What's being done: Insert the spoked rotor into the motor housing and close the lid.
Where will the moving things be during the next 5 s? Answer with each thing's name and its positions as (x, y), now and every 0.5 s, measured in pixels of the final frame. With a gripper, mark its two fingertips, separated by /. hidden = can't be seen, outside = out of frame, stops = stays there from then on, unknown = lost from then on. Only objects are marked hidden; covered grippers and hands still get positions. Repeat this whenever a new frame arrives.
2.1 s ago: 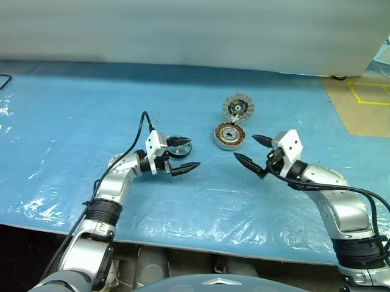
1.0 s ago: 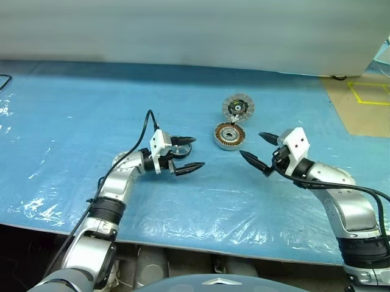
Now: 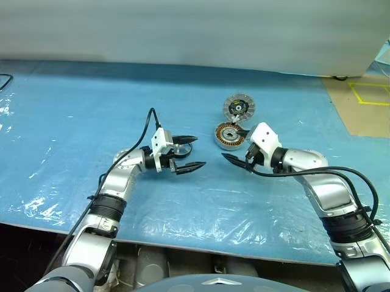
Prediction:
motor housing with copper coils: (230, 136) (229, 136) (229, 137) (228, 145) (226, 159) (227, 161) stops
round metal motor lid: (238, 108) (238, 108) (239, 109) (242, 118) (239, 129) (239, 131) stops
small metal ring: hidden hidden hidden hidden (288, 159) (288, 159) (288, 159) (288, 159) (287, 159) (281, 157) (258, 156)
left gripper: (198, 138)/(206, 162) (197, 139)/(206, 164) (197, 139)/(206, 163) (197, 139)/(206, 163) (198, 142)/(205, 166) (200, 145)/(207, 170) (204, 148)/(211, 175) (203, 148)/(209, 173) stops
right gripper: (236, 132)/(221, 153) (233, 129)/(220, 152) (234, 130)/(221, 148) (233, 136)/(220, 154) (225, 157)/(218, 175) (245, 155)/(238, 168) (288, 142)/(274, 148) (292, 156)/(283, 158) (291, 158)/(282, 161) (283, 155)/(278, 158) (260, 153)/(255, 157)

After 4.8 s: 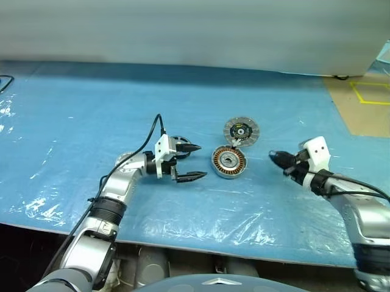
small metal ring: (272, 154) (236, 158) (228, 159) hidden (228, 161) hidden (229, 159) (229, 159) hidden (229, 159) hidden
left gripper: (202, 147)/(207, 173) (202, 147)/(207, 173) (201, 149)/(206, 174) (200, 150)/(205, 175) (200, 149)/(205, 175) (201, 149)/(207, 175) (202, 149)/(207, 175) (202, 149)/(208, 175) (202, 149)/(208, 175) (196, 140)/(202, 165) (178, 131)/(183, 151)
right gripper: (275, 152)/(269, 155) (238, 155)/(233, 160) (230, 156)/(225, 161) (228, 153)/(222, 161) (227, 149)/(223, 155) (224, 155)/(222, 158) (228, 156)/(225, 158) (232, 153)/(229, 156) (223, 155)/(221, 158) (225, 151)/(222, 153) (223, 154)/(221, 156)

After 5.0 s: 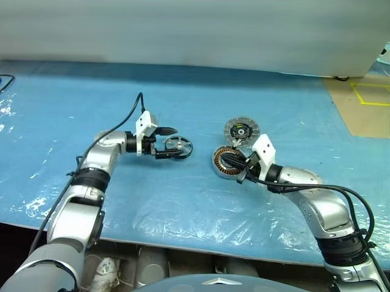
spoked rotor: (179, 147) (179, 147) (179, 147) (178, 148) (178, 150) (179, 151) (189, 152) (199, 154) (204, 154) stops
left gripper: (178, 131)/(183, 151) (177, 133)/(180, 144) (179, 133)/(183, 143) (178, 137)/(182, 147) (179, 141)/(182, 151) (180, 144)/(182, 154) (193, 139)/(195, 148) (207, 133)/(208, 143) (205, 133)/(206, 145) (205, 137)/(207, 153) (206, 143)/(208, 161)
right gripper: (223, 154)/(221, 156) (214, 161)/(211, 163) (212, 163)/(210, 165) (213, 164)/(211, 166) (213, 165)/(211, 166) (213, 165)/(211, 167) (231, 163)/(229, 165) (249, 160)/(248, 163) (256, 159)/(254, 161) stops

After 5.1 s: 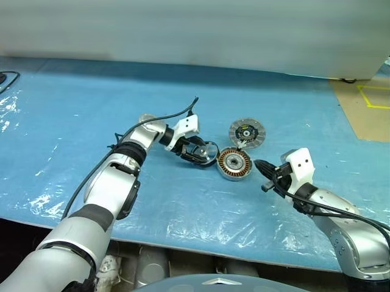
spoked rotor: (205, 154) (208, 153) (205, 147) (227, 147) (237, 151) (236, 155) (235, 158) (236, 161) (237, 164) stops
left gripper: (206, 144)/(208, 162) (208, 147)/(210, 156) (205, 143)/(205, 148) (226, 141)/(226, 149) (236, 145)/(235, 153) (235, 149)/(233, 157) (235, 150)/(234, 158) (236, 151)/(235, 157) (236, 152)/(237, 155) (246, 158)/(246, 162) (239, 154)/(239, 157)

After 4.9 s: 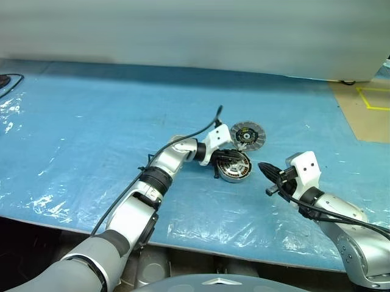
round metal motor lid: (247, 136) (250, 136) (246, 135) (243, 135) (238, 142) (234, 151) (234, 159) (234, 159) (231, 160) (230, 161) (229, 162)
left gripper: (243, 156)/(243, 159) (225, 144)/(224, 145) (221, 146)/(220, 148) (219, 149)/(218, 152) (214, 153)/(214, 155) (208, 151)/(208, 153) (204, 149)/(203, 151) (203, 152)/(203, 154) (201, 156)/(200, 157) stops
right gripper: (260, 162)/(258, 164) (256, 153)/(254, 156) (268, 141)/(265, 143) (267, 125)/(264, 127) (244, 132)/(241, 135) (224, 135)/(221, 138) (226, 129)/(224, 131) (234, 144)/(220, 155) (233, 148)/(219, 162) (232, 149)/(218, 162) (229, 150)/(217, 165)

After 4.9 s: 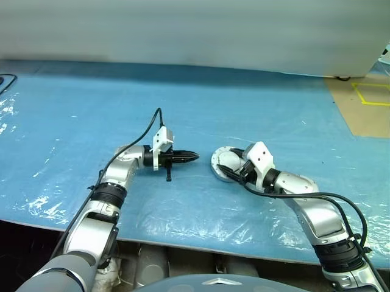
motor housing with copper coils: (229, 165) (230, 167) (231, 168) (231, 168) (231, 170) (224, 175) (221, 178) (224, 174) (226, 179) (229, 182) (231, 184)
round metal motor lid: (229, 162) (230, 164) (231, 165) (231, 165) (231, 167) (224, 171) (222, 174) (222, 167) (225, 172) (230, 176) (232, 179)
left gripper: (200, 155)/(199, 157) (215, 157)/(214, 159) (219, 159)/(219, 161) (221, 160)/(221, 161) (221, 160)/(221, 162) (220, 159)/(220, 161) (221, 158)/(220, 160) (218, 161)/(217, 163) (222, 154)/(222, 156) (226, 152)/(225, 154) (226, 162)/(225, 164)
right gripper: (229, 150)/(217, 165) (230, 151)/(218, 167) (233, 153)/(216, 172) (247, 148)/(228, 160) (244, 154)/(233, 158) (236, 175)/(232, 176) (229, 192)/(225, 194) (232, 181)/(229, 183) (237, 189)/(233, 191) (244, 194)/(240, 196) (250, 189)/(246, 191)

